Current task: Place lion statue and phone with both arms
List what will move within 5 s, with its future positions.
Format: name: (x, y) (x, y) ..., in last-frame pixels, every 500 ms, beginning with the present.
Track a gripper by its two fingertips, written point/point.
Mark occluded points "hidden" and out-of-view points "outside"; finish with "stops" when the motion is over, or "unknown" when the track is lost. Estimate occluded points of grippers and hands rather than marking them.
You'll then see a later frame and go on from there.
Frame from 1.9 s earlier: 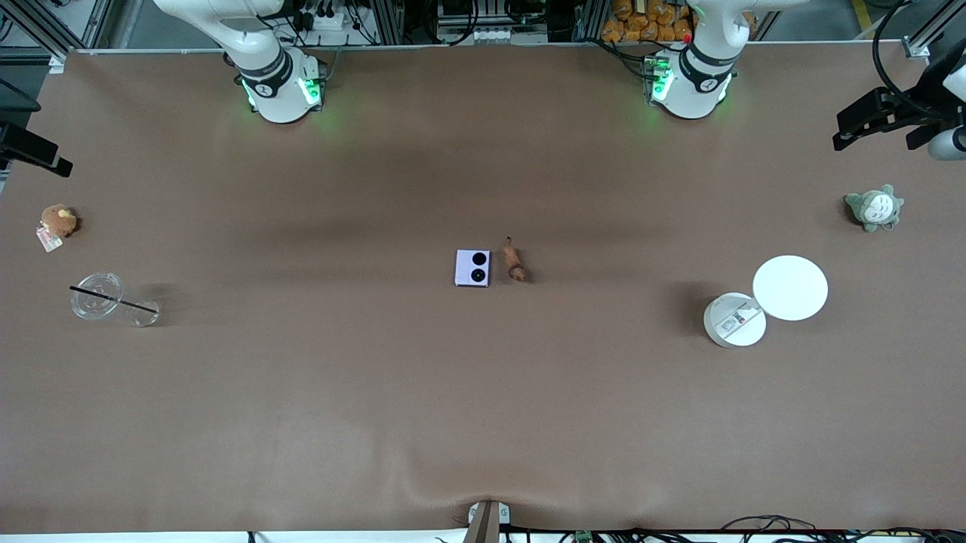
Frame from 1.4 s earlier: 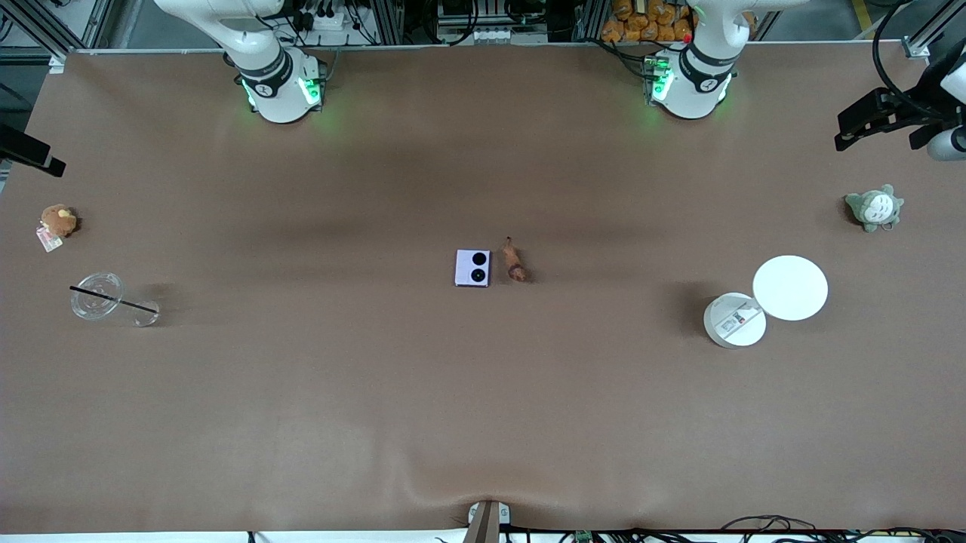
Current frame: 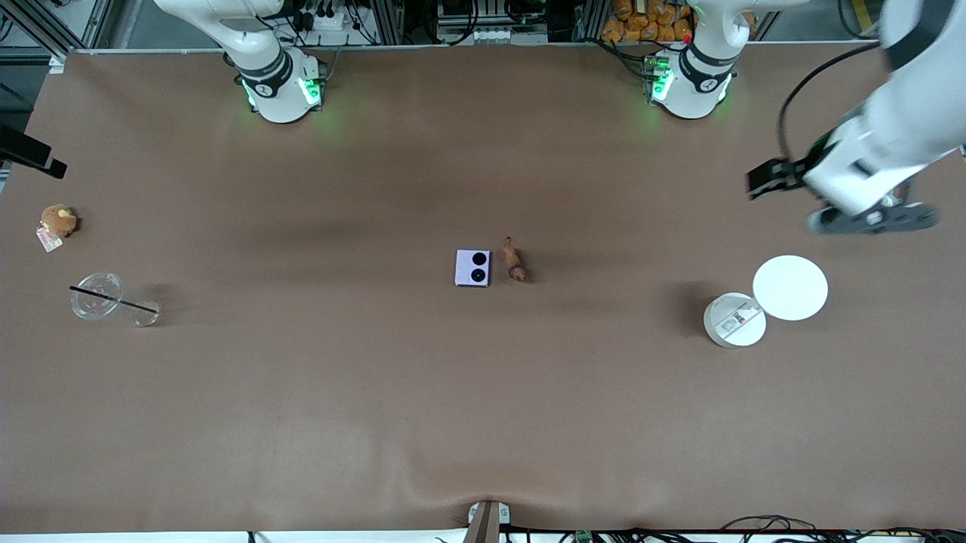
brown lion statue: (513, 262) (513, 262) (513, 262) (513, 262) hidden hidden hidden hidden (638, 308) (686, 320) (703, 326)
robot's left gripper: (754, 196)/(815, 193) (668, 229)/(723, 223) (595, 253)/(643, 239) (522, 265)/(561, 245) (499, 273)/(533, 252) (499, 272)/(526, 255) (511, 275)/(525, 267) (563, 304)/(578, 297) (625, 322)/(642, 319) (674, 335)/(692, 336) (689, 338)/(706, 340)
robot's right gripper: (6, 163)/(64, 170) (11, 164)/(68, 170) (12, 164)/(70, 170) (13, 165)/(71, 171) (17, 166)/(75, 172) (84, 184)/(139, 194) (207, 200)/(262, 200) (278, 239)/(327, 237) (379, 266)/(422, 262) (432, 268)/(472, 266) (448, 264)/(486, 266)

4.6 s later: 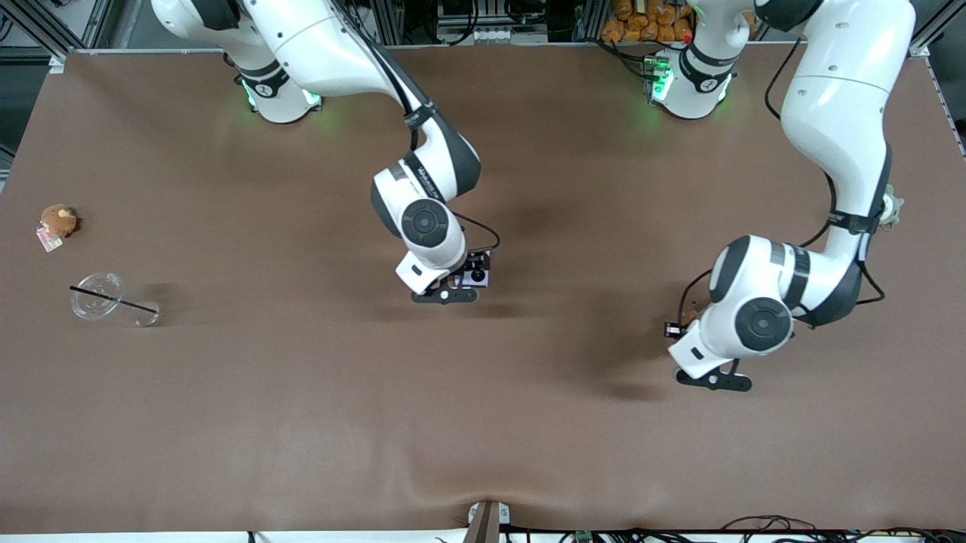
lavender flip phone: (472, 267) (472, 267) (472, 267) (449, 286) (424, 305) (359, 316) (258, 320) (191, 312) stops
robot's left gripper: (681, 336)/(699, 338) (687, 337)/(704, 339) (679, 335)/(695, 337) (681, 336)/(697, 337) (676, 337)/(714, 338) (689, 334)/(737, 334) (740, 303)/(799, 300) (795, 246)/(858, 239) (829, 183)/(891, 179) (820, 166)/(882, 162) (814, 162)/(880, 158)
robot's right gripper: (436, 267)/(476, 266) (450, 264)/(488, 266) (451, 264)/(489, 266) (452, 266)/(489, 269) (444, 282)/(476, 288) (317, 329)/(352, 340) (206, 338)/(242, 343) (176, 309)/(210, 311) (176, 305)/(208, 307) (173, 307)/(211, 309) (167, 340)/(210, 338)

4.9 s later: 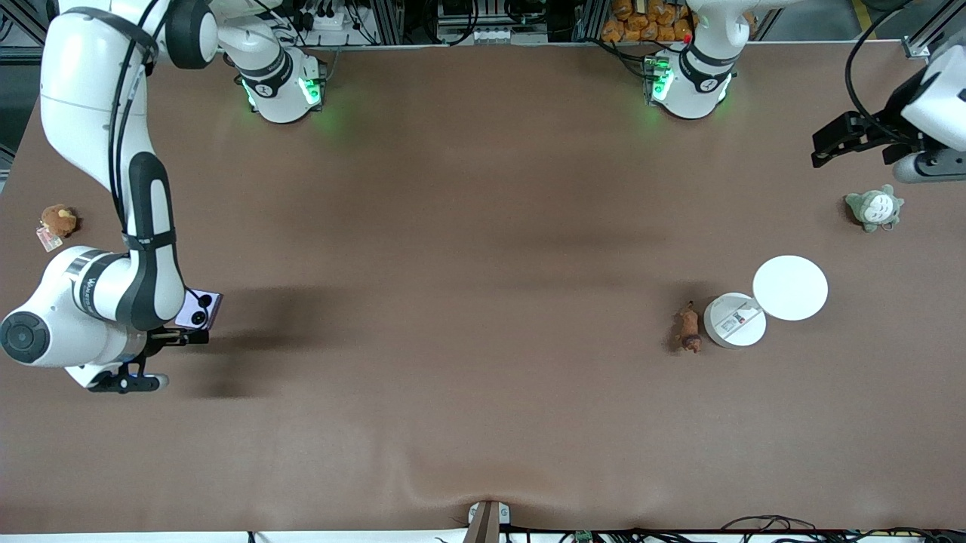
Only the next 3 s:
robot's right gripper: (163, 335)/(204, 334) (174, 340)/(220, 337) (156, 307)/(205, 299) (97, 231)/(157, 223) (30, 200)/(91, 201) (28, 169)/(92, 168) (30, 165)/(94, 164)

